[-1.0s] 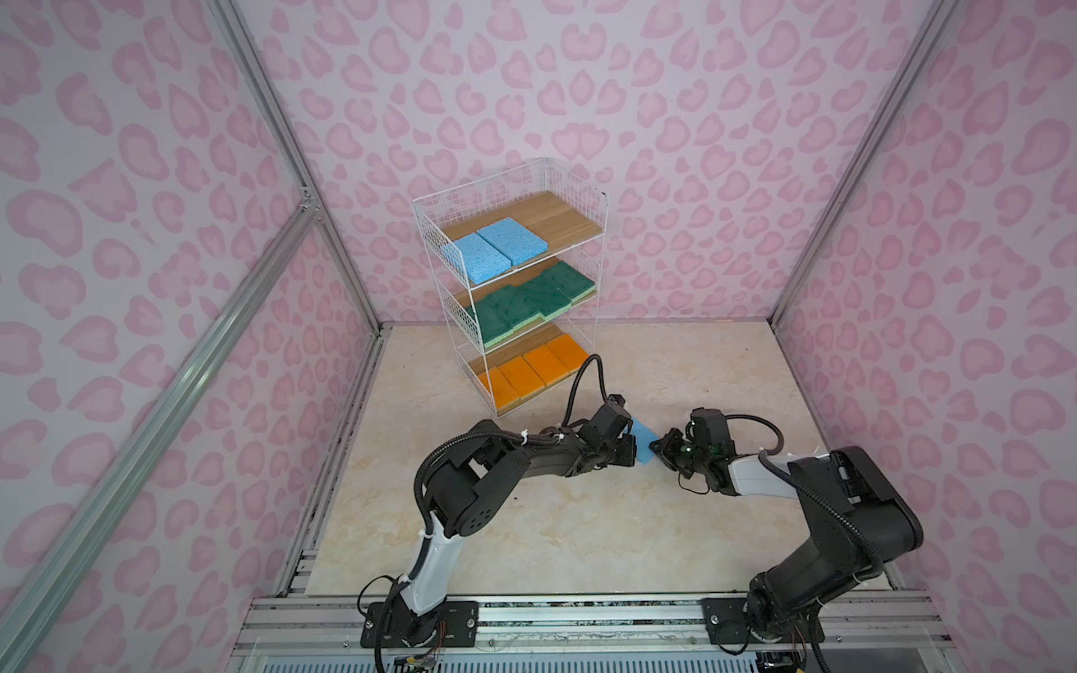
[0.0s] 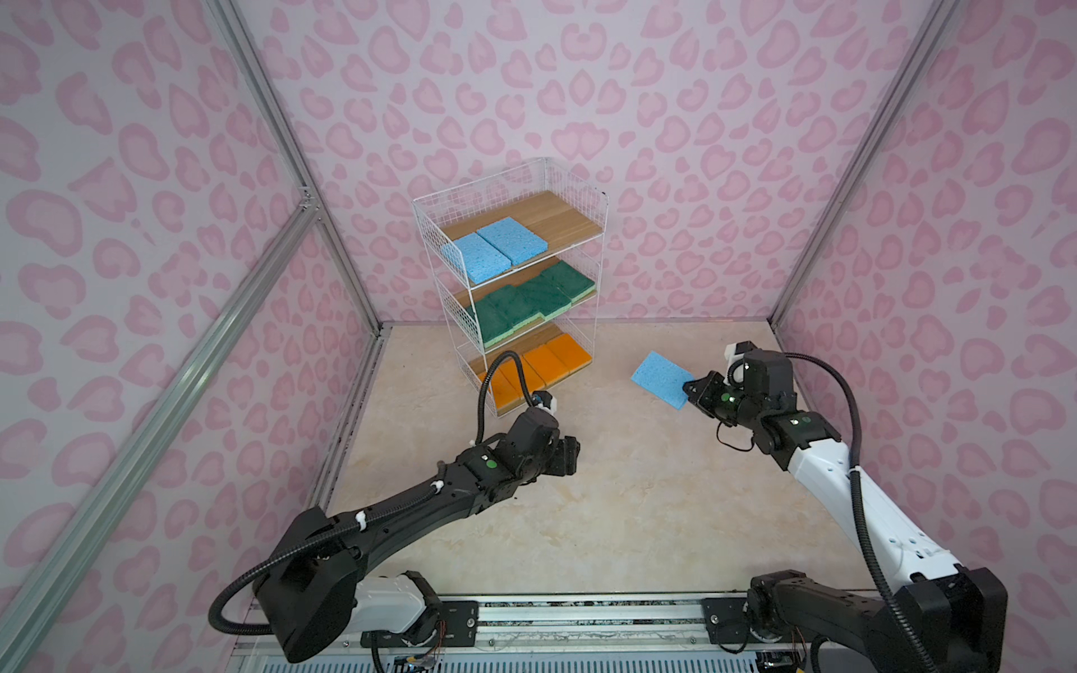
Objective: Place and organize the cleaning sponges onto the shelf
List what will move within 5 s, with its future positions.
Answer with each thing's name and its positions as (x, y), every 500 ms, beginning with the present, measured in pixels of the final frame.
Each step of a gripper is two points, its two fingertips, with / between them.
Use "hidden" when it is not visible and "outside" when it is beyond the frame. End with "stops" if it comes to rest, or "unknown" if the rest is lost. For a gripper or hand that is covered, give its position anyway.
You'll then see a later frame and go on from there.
blue sponge: (663, 379) (642, 303) (617, 238) (581, 218) (561, 210) (550, 210) (543, 217) (549, 224) stops
robot's left gripper: (548, 444)/(580, 447) (511, 448)/(553, 449) (494, 451)/(536, 450) (494, 461)/(536, 460) (495, 466)/(537, 465) (495, 468)/(537, 466) (495, 468)/(536, 466) (495, 469)/(537, 467) (496, 465)/(538, 463) (468, 454)/(513, 447) (404, 436)/(455, 423)
robot's right gripper: (685, 386)/(685, 386) (680, 306)/(680, 307) (636, 245)/(637, 246) (602, 215)/(603, 215) (582, 219)/(582, 220) (570, 220)/(571, 221) (559, 223)/(568, 229) (570, 231)/(574, 234) (558, 226)/(575, 236) (578, 259)/(606, 270) (643, 347)/(676, 353)

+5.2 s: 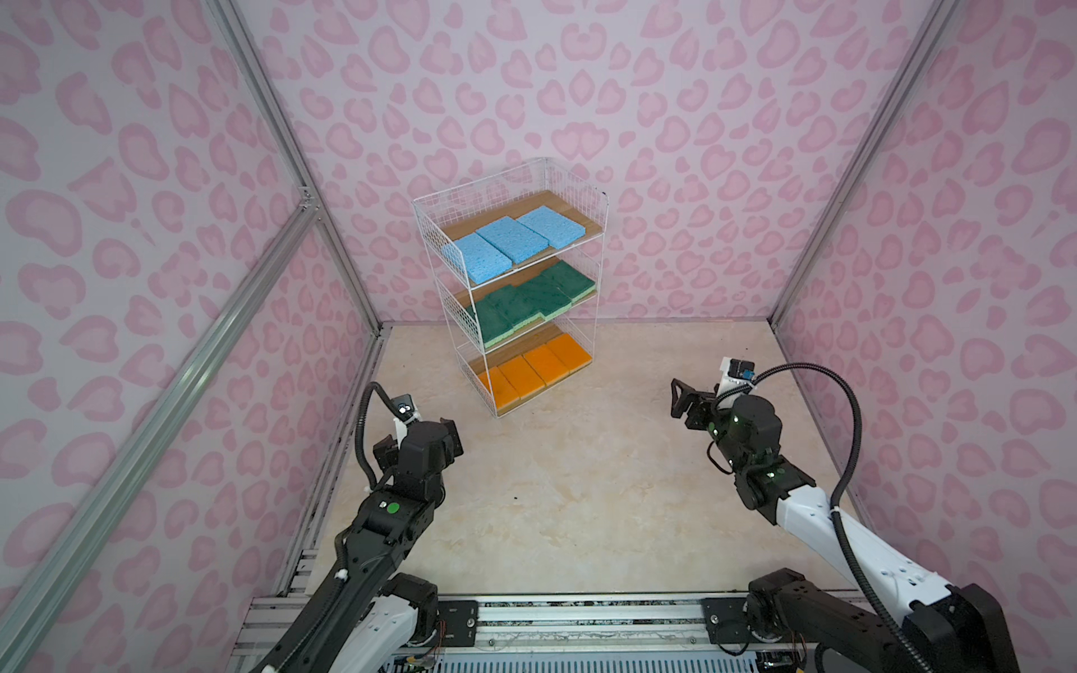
robot's left gripper: (394, 436)/(443, 421) (396, 436)/(438, 425) (402, 424)/(444, 415) (407, 416)/(449, 409) stops
robot's right gripper: (676, 381)/(715, 386) (710, 413)/(756, 418) (724, 421)/(768, 434) (730, 422)/(777, 437) (723, 427)/(769, 438) (721, 405)/(765, 414) stops

